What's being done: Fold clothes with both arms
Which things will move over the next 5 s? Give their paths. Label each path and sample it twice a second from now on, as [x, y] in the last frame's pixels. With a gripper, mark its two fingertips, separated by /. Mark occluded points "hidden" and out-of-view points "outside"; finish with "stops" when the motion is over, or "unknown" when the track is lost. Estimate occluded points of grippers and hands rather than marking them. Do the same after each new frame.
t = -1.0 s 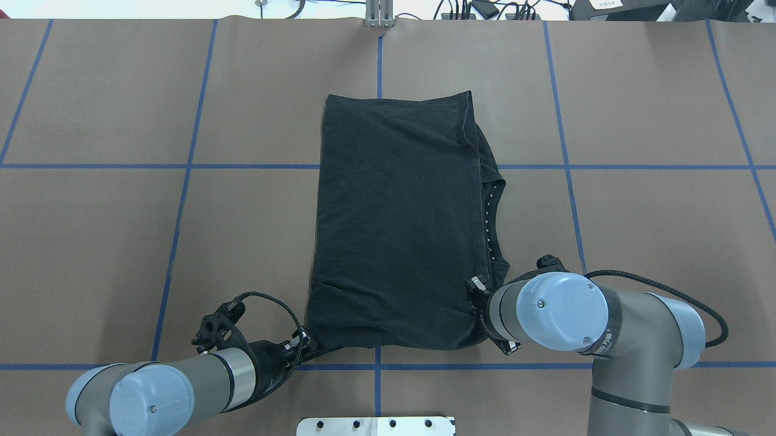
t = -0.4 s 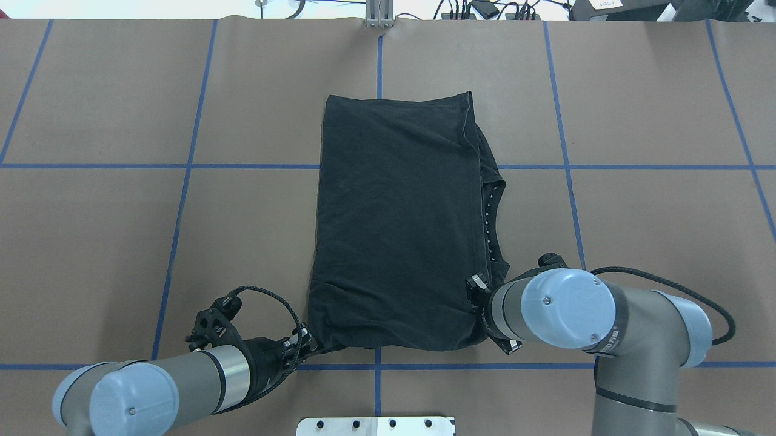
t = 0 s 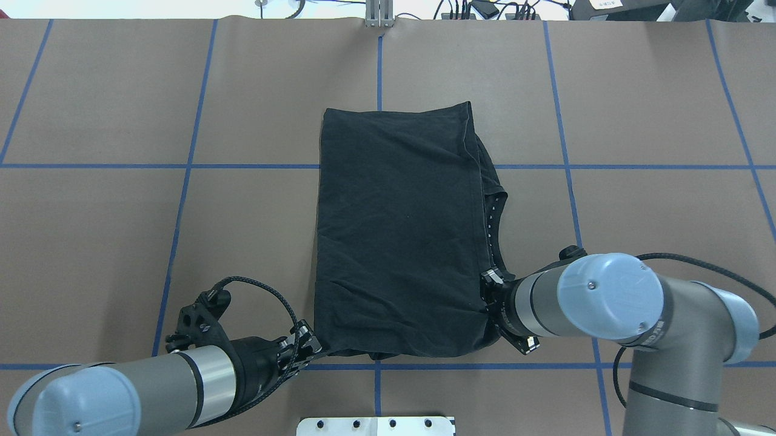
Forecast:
black shirt: [404, 233] [408, 220] [409, 202] [410, 182] [410, 171] stops
robot's left gripper: [325, 345]/[326, 345] [327, 309]/[327, 308] [331, 210]/[331, 209] [323, 126]/[326, 123] [295, 89]/[318, 63] [296, 89]/[325, 59] [263, 99]/[299, 78] [171, 114]/[211, 114] [36, 103]/[75, 121] outside outside
robot's right gripper: [485, 311]/[487, 315] [500, 273]/[501, 276] [483, 205]/[485, 209] [463, 145]/[465, 147] [451, 80]/[464, 95] [455, 51]/[485, 81] [490, 93]/[530, 116] [580, 120]/[628, 128] [713, 113]/[764, 108] outside outside

